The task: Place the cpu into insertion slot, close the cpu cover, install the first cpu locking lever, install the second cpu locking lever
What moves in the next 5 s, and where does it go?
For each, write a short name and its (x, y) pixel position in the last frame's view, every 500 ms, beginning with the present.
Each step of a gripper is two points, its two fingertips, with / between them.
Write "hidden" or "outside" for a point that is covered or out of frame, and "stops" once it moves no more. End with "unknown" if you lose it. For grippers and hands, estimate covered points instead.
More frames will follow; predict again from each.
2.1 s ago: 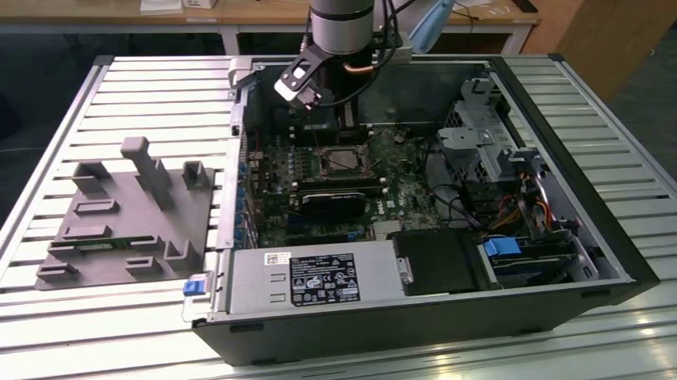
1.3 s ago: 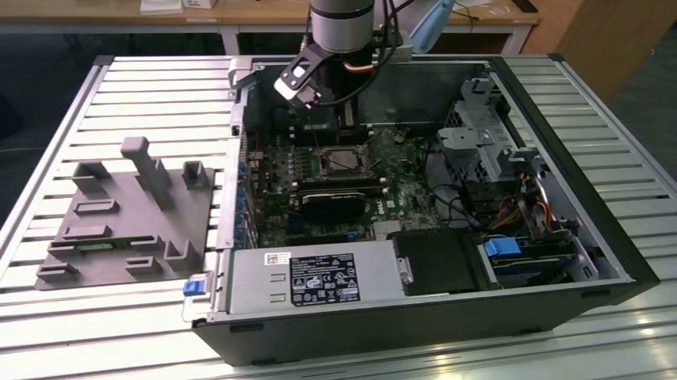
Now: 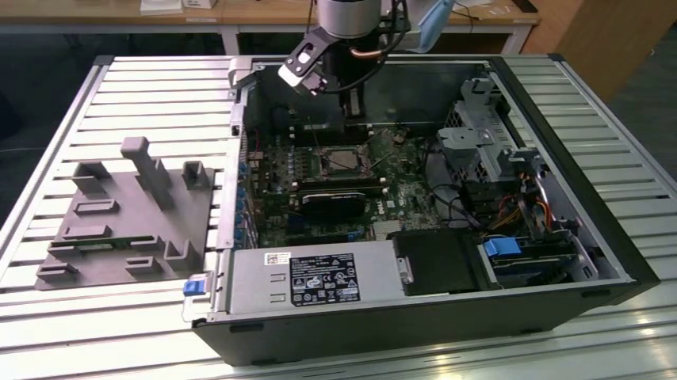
gripper: (349, 138)/(349, 137) (358, 137)/(358, 137) (367, 136)/(367, 136) (375, 136)/(375, 136) (382, 135)/(382, 135) (390, 134)/(390, 134) (397, 134)/(397, 134) (401, 134)/(401, 134) (401, 137)/(401, 136) (400, 140)/(400, 140) (399, 142)/(399, 142)

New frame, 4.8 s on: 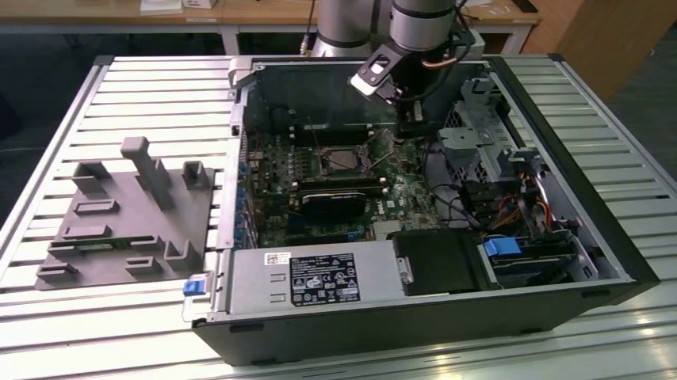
metal cpu locking lever: (381, 159) (381, 159) (380, 159) (379, 158) (378, 158) (377, 157) (375, 156) (373, 155) stops
gripper: (400, 141)/(400, 141) (399, 144)/(399, 144) (399, 144)/(399, 144) (395, 144)/(395, 144) (388, 145)/(388, 145) (388, 145)/(388, 145) (382, 145)/(382, 145) (374, 145)/(374, 145) (368, 146)/(368, 145) (362, 146)/(362, 146) (357, 145)/(357, 145)

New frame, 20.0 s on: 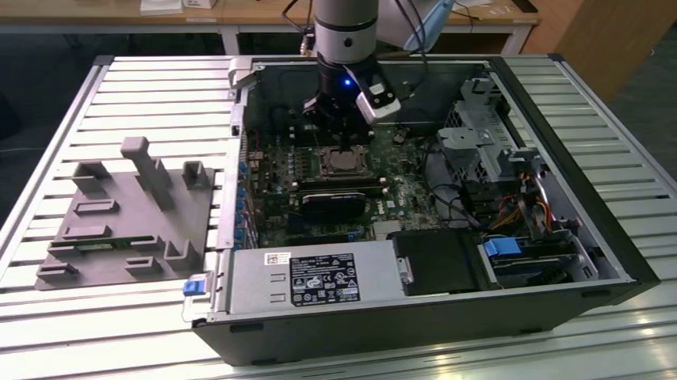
gripper: (344, 152)/(344, 152) (345, 147)/(345, 147) (345, 142)/(345, 142) (346, 139)/(346, 139) (345, 139)/(345, 139) (340, 139)/(340, 139) (332, 139)/(332, 139) (324, 139)/(324, 139) (317, 140)/(317, 140) (312, 139)/(312, 139) (308, 135)/(308, 135)

